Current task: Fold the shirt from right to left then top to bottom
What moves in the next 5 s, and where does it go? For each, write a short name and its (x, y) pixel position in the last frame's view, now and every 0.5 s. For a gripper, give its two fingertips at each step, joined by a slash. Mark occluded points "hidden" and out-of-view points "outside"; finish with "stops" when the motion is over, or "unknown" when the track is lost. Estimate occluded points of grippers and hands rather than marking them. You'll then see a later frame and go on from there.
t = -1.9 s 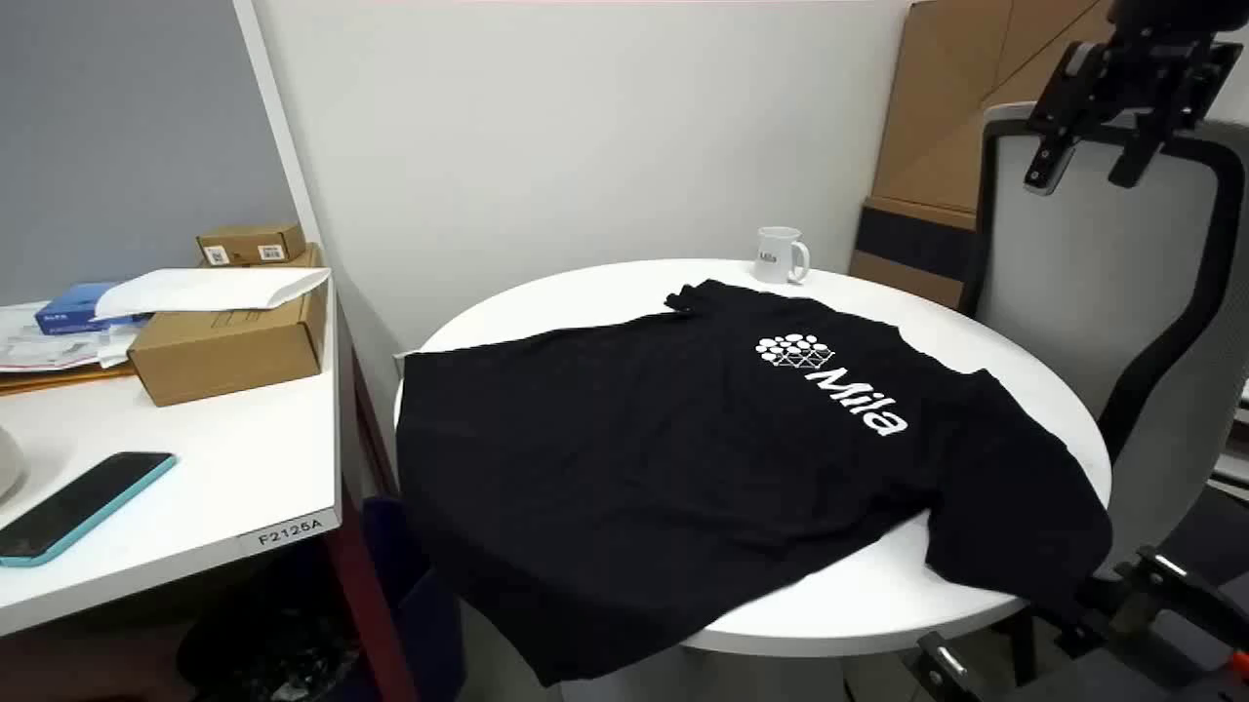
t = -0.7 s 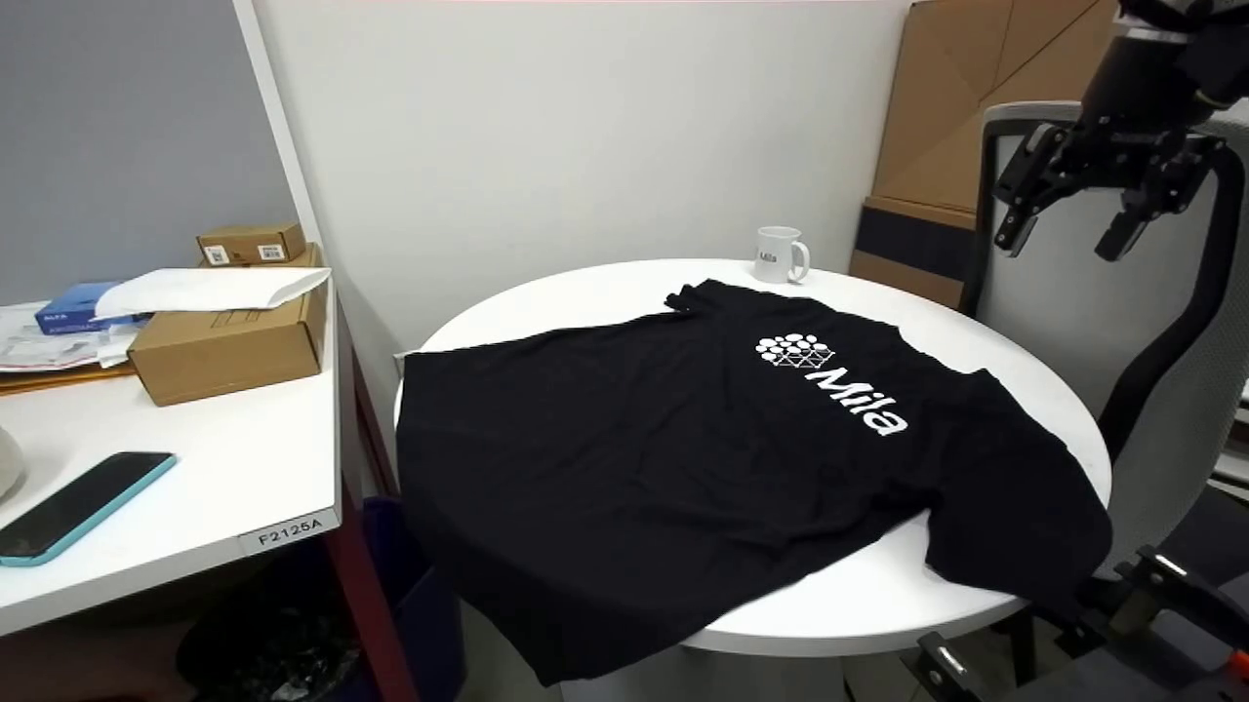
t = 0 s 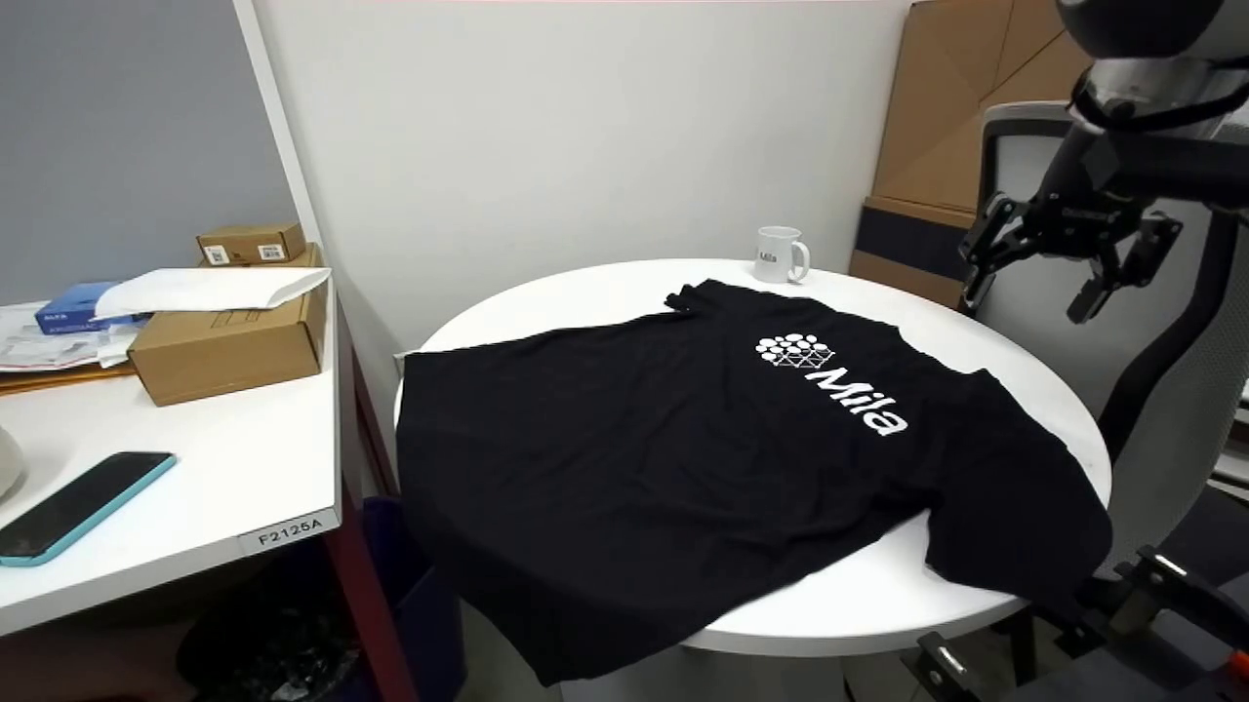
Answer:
black Mila T-shirt: (714, 450) (714, 450) (714, 450) (714, 450) (714, 450) (714, 452) (714, 452) (711, 450) (693, 448) (676, 444) (667, 434)
gripper: (1067, 317)/(972, 304) (1096, 397)/(996, 375) (1135, 441)/(1030, 410) (1151, 503)/(1041, 462) (1157, 557)/(1044, 508) (1120, 567)/(1065, 541) (1085, 561)/(1082, 559) (1070, 530)/(1066, 528) (1005, 403)/(1002, 402) (983, 323)/(980, 321) (1021, 263)/(1018, 262)

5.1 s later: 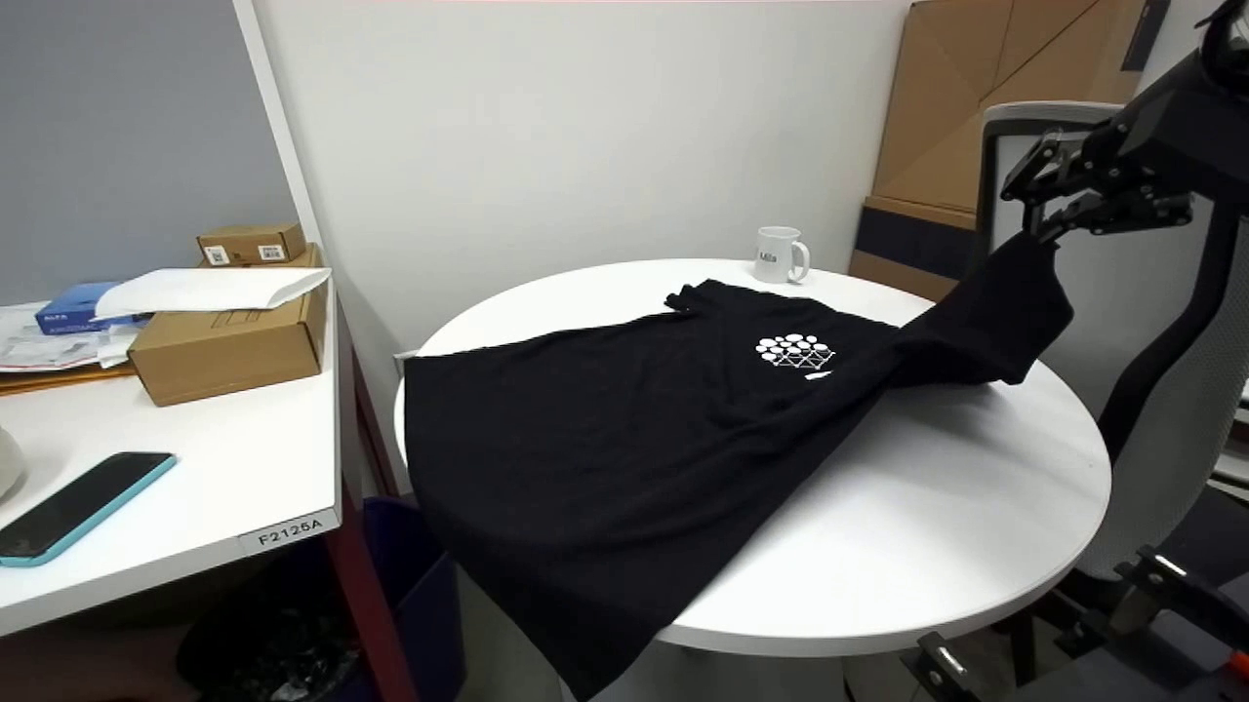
black Mila T-shirt: (665, 431) (664, 424) (667, 413) (695, 379) (714, 341) (709, 341) (701, 349) (696, 354) (685, 370) stops
gripper: (1023, 244)/(1020, 243) (938, 200)/(936, 198) (887, 218)/(884, 217) (882, 151)/(880, 151) (845, 81)/(843, 80) (825, 87)/(823, 87) (817, 127)/(815, 127) (799, 154)/(797, 154) (788, 139)/(761, 137) (804, 123)/(748, 119) (815, 175)/(760, 172)

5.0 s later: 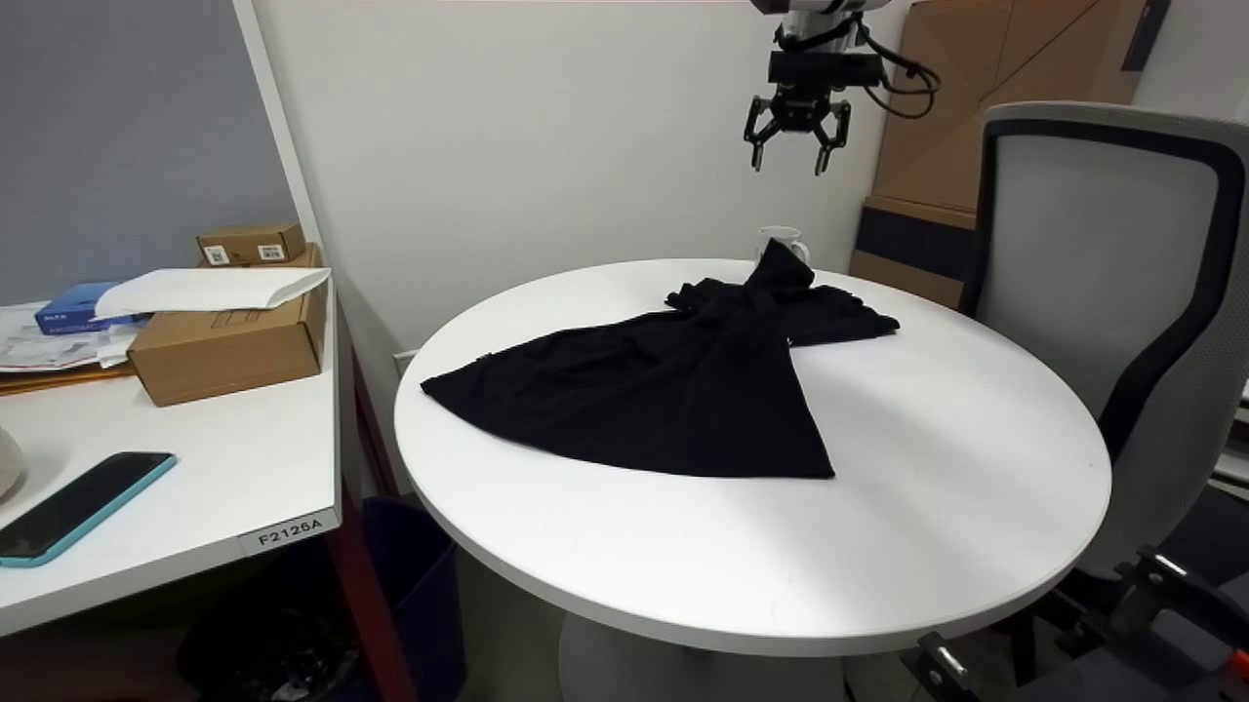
gripper: (815, 175)/(760, 172) (813, 232)/(756, 227) (822, 263)/(761, 255) (848, 315)/(778, 307) (904, 379)/(819, 368) (887, 379)/(801, 364) (882, 394)/(797, 380) (851, 409)/(774, 397) (829, 426)/(754, 416) (808, 444)/(761, 438) (779, 424)/(774, 423)

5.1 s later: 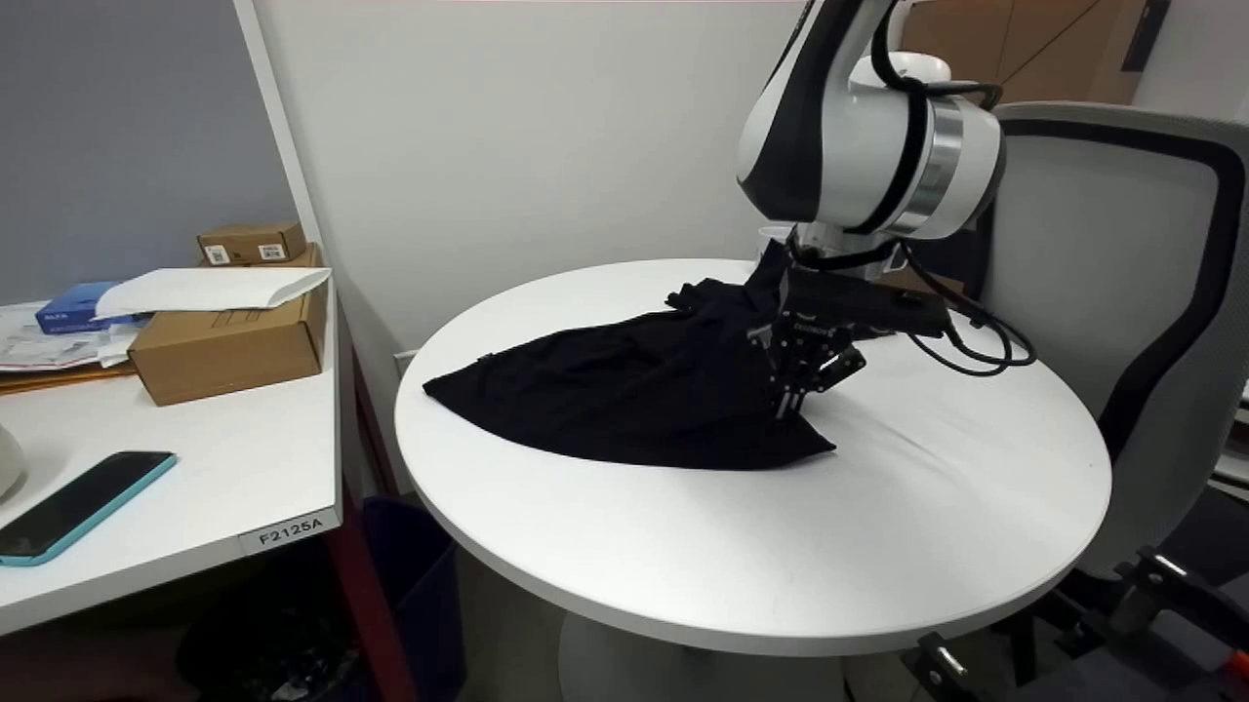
black Mila T-shirt: (683, 372) (713, 367) (728, 365) (701, 355) (682, 333) (667, 326) (649, 337) (643, 360) stops
gripper: (782, 419)/(779, 418) (882, 363)/(879, 362) (894, 297)/(891, 296) (764, 218)/(761, 217) (698, 155)/(695, 155) (641, 163)/(638, 162) (547, 175)/(543, 174) (540, 175)/(490, 169) (597, 162)/(519, 150) (769, 190)/(697, 184) (936, 192)/(862, 191)

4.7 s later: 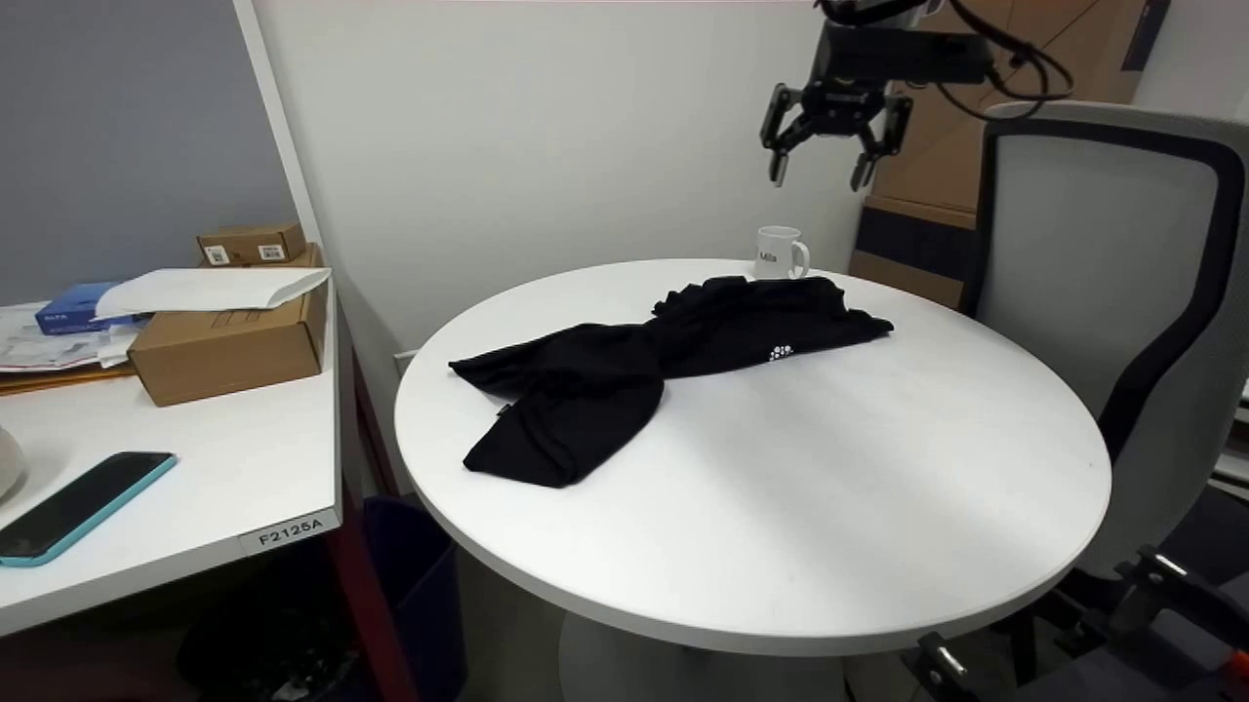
black Mila T-shirt: (646, 365) (646, 365) (646, 365) (646, 365) (646, 365) (646, 365) (646, 365) (649, 364) (689, 347) (729, 330) (767, 302)
gripper: (852, 189)/(779, 186) (986, 202)/(912, 203) (958, 231)/(892, 236) (905, 266)/(847, 272) (899, 297)/(846, 303) (902, 324)/(852, 327) (888, 326)/(845, 327) (854, 323)/(839, 323) (843, 307)/(841, 307) (862, 211)/(859, 211) (886, 128)/(883, 128)

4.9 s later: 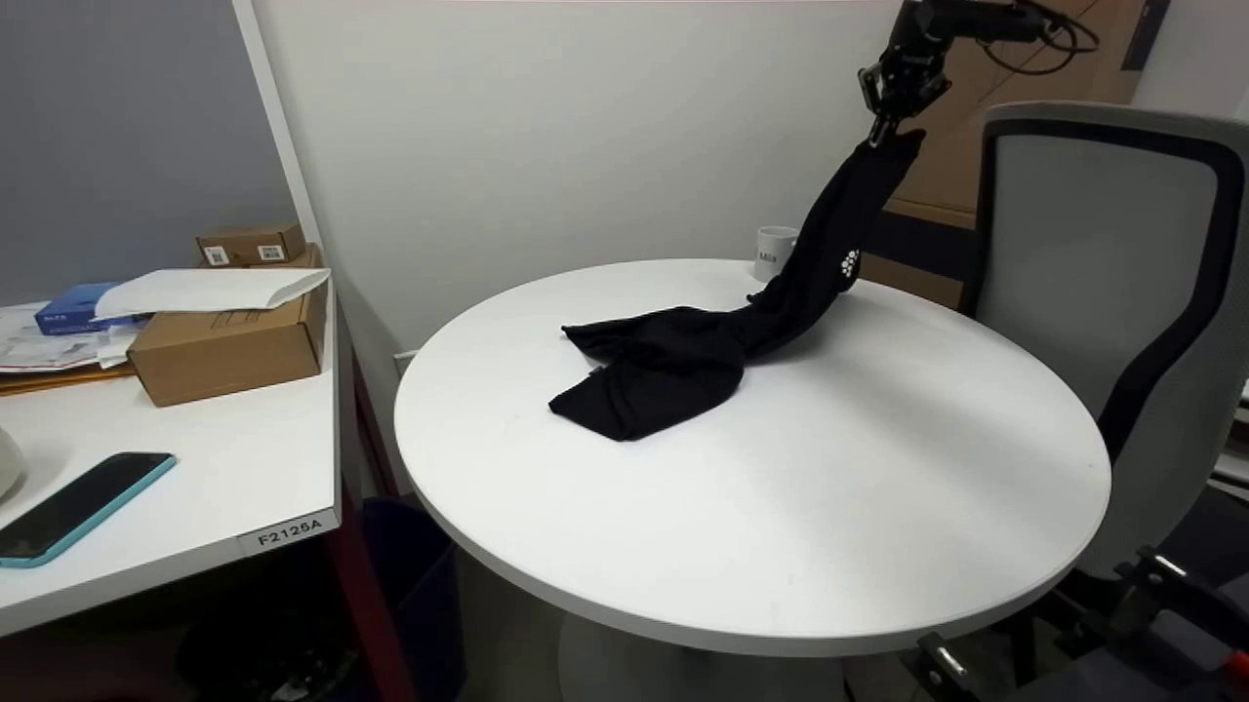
black Mila T-shirt: (759, 318) (788, 260) (816, 202) (845, 145) (876, 107) (900, 98) (862, 122) (870, 142) (879, 162) (851, 203) (722, 301)
gripper: (879, 148)/(877, 148) (903, 49)/(900, 49) outside outside outside outside outside outside outside outside (700, 21)/(696, 21)

